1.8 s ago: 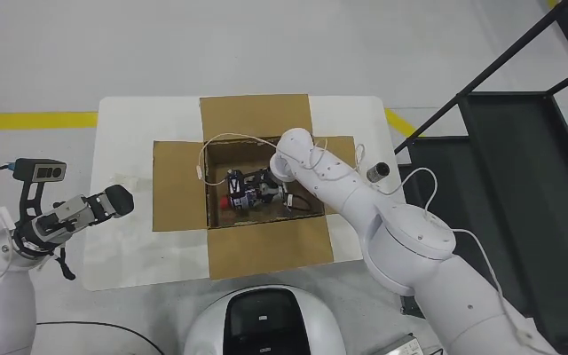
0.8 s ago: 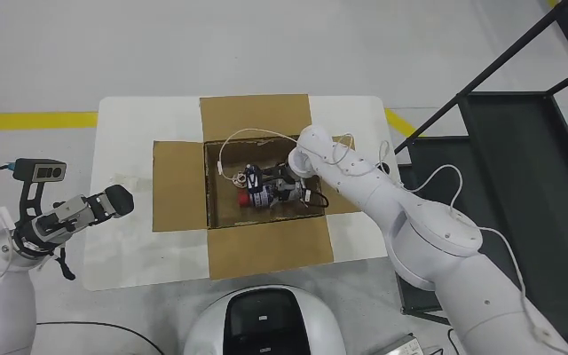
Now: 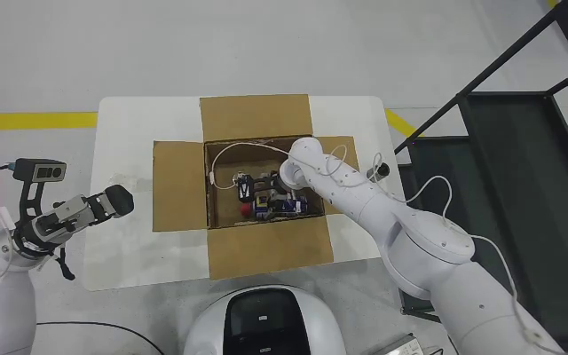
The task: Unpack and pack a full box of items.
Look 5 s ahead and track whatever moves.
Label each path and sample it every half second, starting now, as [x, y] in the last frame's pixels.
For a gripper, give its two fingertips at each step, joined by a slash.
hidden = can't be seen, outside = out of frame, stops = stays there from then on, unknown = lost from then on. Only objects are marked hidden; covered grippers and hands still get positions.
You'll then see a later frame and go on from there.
spray can with red cap: [274, 208] [269, 197] [263, 185] [264, 173] [282, 158] [284, 157] [294, 153] [380, 143] [394, 164] [395, 171] [396, 178]
robot's right gripper: [267, 221]/[264, 179] [262, 212]/[260, 193] [251, 196]/[249, 174] [252, 184]/[253, 160] [273, 170]/[282, 144] [273, 170]/[282, 144] [284, 160]/[294, 136] [374, 143]/[390, 126] [390, 161]/[405, 149] [391, 161]/[405, 149] [404, 182]/[421, 172]

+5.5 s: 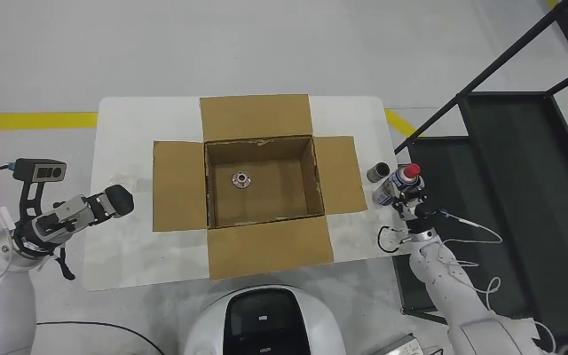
robot's right gripper: [389, 180]/[408, 174] [378, 188]/[411, 177] [396, 187]/[437, 173] [400, 185]/[445, 160] [390, 185]/[438, 151] [390, 183]/[437, 154] [355, 169]/[395, 125] [352, 170]/[391, 125] [322, 173]/[348, 116] [296, 171]/[314, 115] [276, 182]/[282, 125]

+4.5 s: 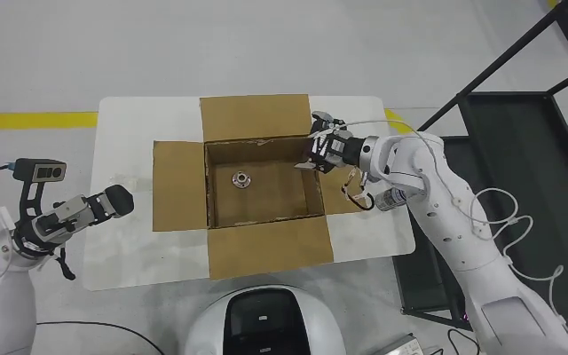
robot's right gripper: [296, 171]/[314, 115] [276, 182]/[282, 125] [247, 198]/[245, 147] [246, 201]/[246, 150] [239, 205]/[240, 159] [233, 203]/[237, 164] [233, 197]/[237, 172] [236, 193]/[240, 175] [237, 184]/[238, 182] stops

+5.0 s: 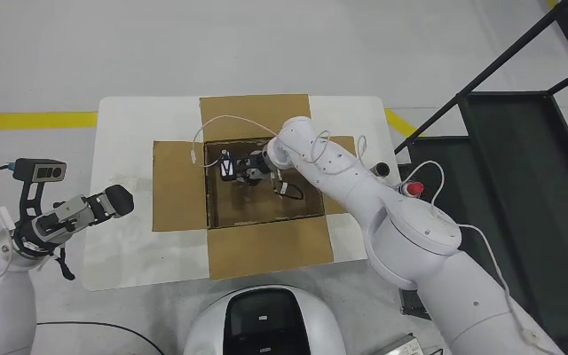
round metal flange: [242, 175] [244, 184] hidden hidden hidden [300, 168] [329, 167] [361, 193] [377, 216] [365, 222] [360, 225]
robot's right gripper: [236, 180]/[236, 178] [240, 189]/[240, 187] [256, 184]/[256, 182] [283, 173]/[283, 170] [298, 174]/[299, 172] [298, 174]/[299, 172] [319, 169]/[320, 167] [368, 198]/[369, 196] [374, 223]/[375, 221] [359, 225]/[360, 224] [353, 235]/[368, 212]

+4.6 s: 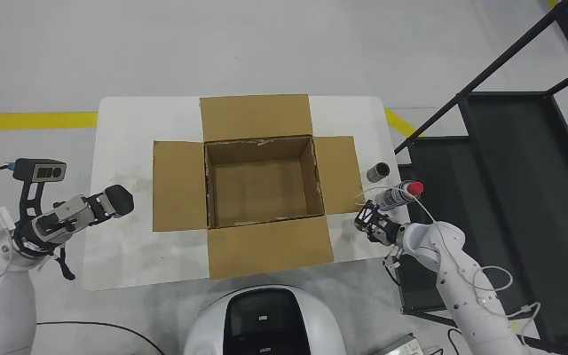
robot's right gripper: [359, 224]/[360, 223] [353, 238]/[373, 209] [361, 253]/[381, 211] [361, 253]/[381, 211] [361, 253]/[381, 211] [361, 253]/[381, 211] [360, 253]/[380, 212] [350, 252]/[369, 215] [349, 245]/[364, 218] [351, 233]/[354, 227] [358, 235]/[359, 233]

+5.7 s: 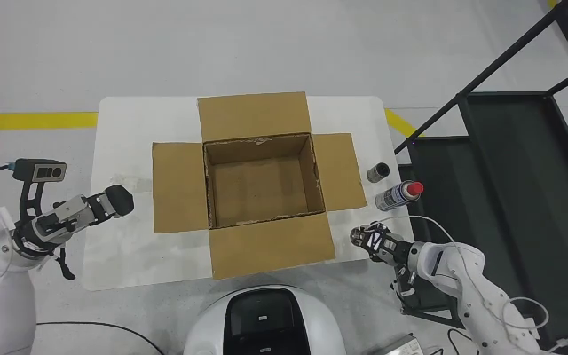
round metal flange: [359, 236] [358, 235] [356, 231] [318, 205] [278, 182] hidden [243, 178] [246, 184] stops
robot's right gripper: [356, 240]/[357, 238] [356, 240]/[357, 238] [353, 236]/[353, 233] [315, 211]/[315, 209] [271, 188]/[272, 186] [244, 184]/[245, 182] [239, 176]/[240, 172] [231, 205]/[243, 156] [301, 223]/[325, 167] [334, 225]/[363, 175] [355, 202]/[392, 166]

